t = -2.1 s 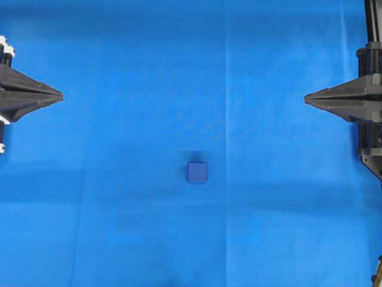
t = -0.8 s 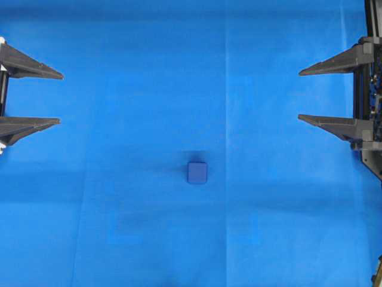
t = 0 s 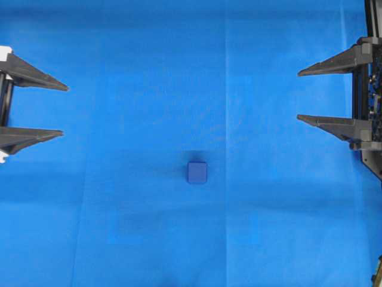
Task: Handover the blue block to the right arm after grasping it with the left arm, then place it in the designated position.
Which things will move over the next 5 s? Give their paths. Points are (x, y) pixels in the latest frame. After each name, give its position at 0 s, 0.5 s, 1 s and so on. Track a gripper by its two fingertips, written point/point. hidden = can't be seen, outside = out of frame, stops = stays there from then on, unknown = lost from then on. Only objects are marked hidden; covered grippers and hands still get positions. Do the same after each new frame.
left gripper: (69, 89)/(63, 133) (122, 104)/(118, 147) (195, 120)/(191, 163) (228, 136)/(224, 176) (219, 142)/(217, 180) (211, 143)/(209, 184) (203, 145)/(201, 188) (203, 145)/(201, 188) (205, 148)/(203, 188) (205, 152)/(205, 190) (202, 155)/(201, 191)
right gripper: (297, 74)/(297, 117) (293, 76)/(292, 118) (292, 77)/(291, 119) (291, 77)/(291, 119) (291, 78)/(290, 120) (290, 78)/(290, 120) (290, 79)/(290, 120) (290, 79)/(290, 120) (290, 79)/(290, 120) (287, 81)/(286, 121) (285, 81)/(285, 122)

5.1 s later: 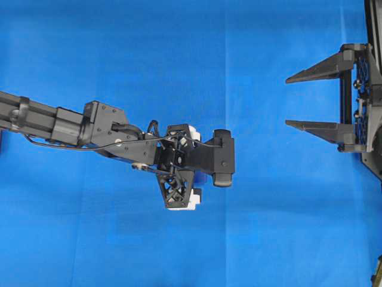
blue block: (197, 173) (197, 173) (196, 173) (195, 172) (194, 166) (192, 161) (183, 151) (180, 148) (178, 148) (170, 140) (163, 132)
left gripper: (201, 155)/(200, 191) (202, 156)/(200, 192) (198, 163)/(198, 184) (198, 161)/(196, 183) (198, 155)/(196, 179) (198, 149)/(196, 174) (193, 139)/(194, 169) (190, 137)/(191, 167) (188, 136)/(189, 167) (182, 128)/(182, 159) (176, 120)/(174, 151)

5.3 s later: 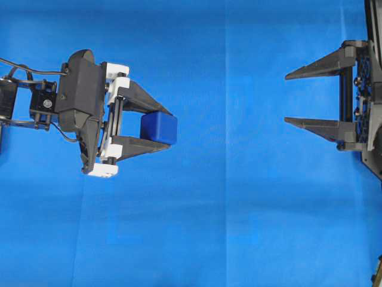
right gripper: (285, 78)/(284, 120) (285, 81)/(285, 124) (288, 90)/(289, 133) (291, 101)/(290, 137) (293, 110)/(289, 131) (292, 114)/(288, 131) (292, 114)/(288, 131) (292, 115)/(288, 131) (279, 116)/(276, 133) (257, 118)/(258, 134) (235, 121)/(240, 136)

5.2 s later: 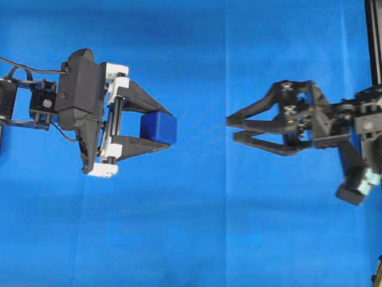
blue block: (159, 127) (159, 127) (159, 126) (159, 125) (159, 125) (170, 122) (187, 119) (213, 116) (226, 114) (231, 113) (232, 111)
left gripper: (173, 115)/(170, 146) (173, 115)/(170, 146) (172, 113)/(170, 145) (171, 112)/(169, 143) (171, 112)/(169, 143) (168, 109)/(166, 147) (164, 108)/(162, 149) (162, 109)/(160, 148) stops
right gripper: (226, 121)/(233, 137) (170, 122)/(185, 138) (150, 123)/(166, 138) (138, 124)/(156, 136) (138, 124)/(156, 136) (150, 119)/(167, 133) (168, 114)/(183, 131) (195, 109)/(208, 131) (209, 103)/(217, 131) (215, 98)/(216, 131) (216, 97)/(217, 129)

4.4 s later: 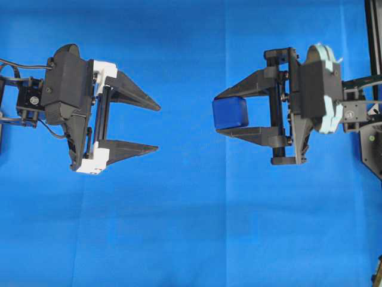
blue block: (230, 113) (232, 111) (232, 111) (233, 111) (244, 120) (248, 121) (240, 131) (221, 151) (205, 167) (194, 168) (194, 168)
right gripper: (214, 98)/(216, 131) (215, 97)/(217, 129) (217, 96)/(217, 129) (218, 96)/(218, 129) (229, 106)/(229, 136) (234, 107)/(234, 138) (225, 118)/(226, 147) (208, 139)/(210, 166) (195, 157)/(197, 182) (186, 157)/(188, 181) (184, 155)/(184, 184)

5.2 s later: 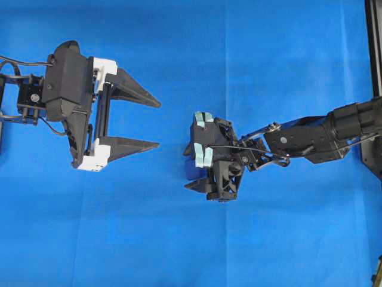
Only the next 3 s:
blue block: (195, 169) (201, 168) (206, 168) (212, 167) stops
right gripper: (184, 154)/(184, 186) (202, 133)/(201, 168) (220, 111)/(218, 150) (238, 90)/(236, 132) (242, 91)/(241, 133) (245, 91)/(244, 133) (246, 90)/(245, 131)

